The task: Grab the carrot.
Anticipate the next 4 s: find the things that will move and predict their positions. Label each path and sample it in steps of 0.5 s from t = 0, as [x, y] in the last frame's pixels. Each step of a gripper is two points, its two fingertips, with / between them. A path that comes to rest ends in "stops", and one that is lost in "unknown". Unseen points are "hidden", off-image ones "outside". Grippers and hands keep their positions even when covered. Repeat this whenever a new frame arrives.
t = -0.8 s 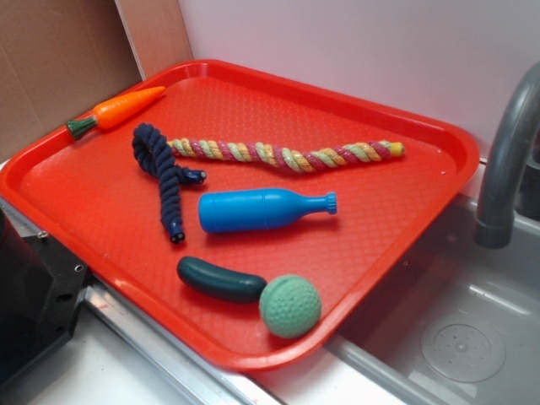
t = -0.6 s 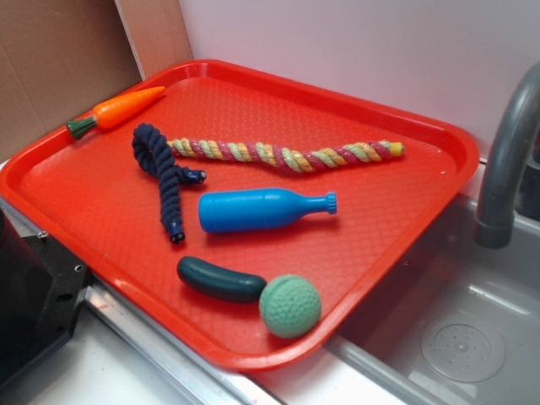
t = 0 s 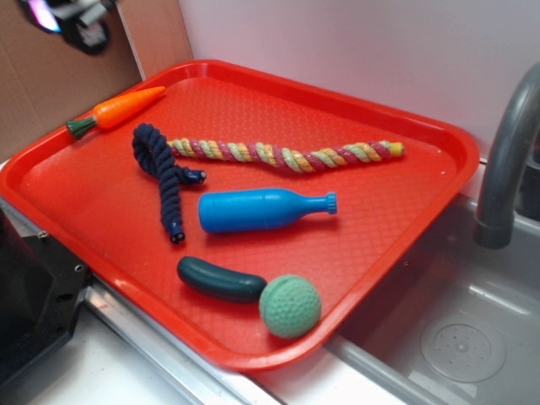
orange toy carrot: [117, 111] [117, 111] [117, 111] [117, 111] [120, 111] [127, 113] [137, 115] [141, 116] [128, 122]
robot's right gripper: [64, 32]/[100, 48] [100, 63]/[129, 83] [101, 76]/[131, 95] [107, 96]/[137, 117] [103, 99]/[134, 118] [109, 105]/[141, 121] [127, 121]/[158, 138] [134, 122]/[173, 131] [141, 121]/[170, 126]

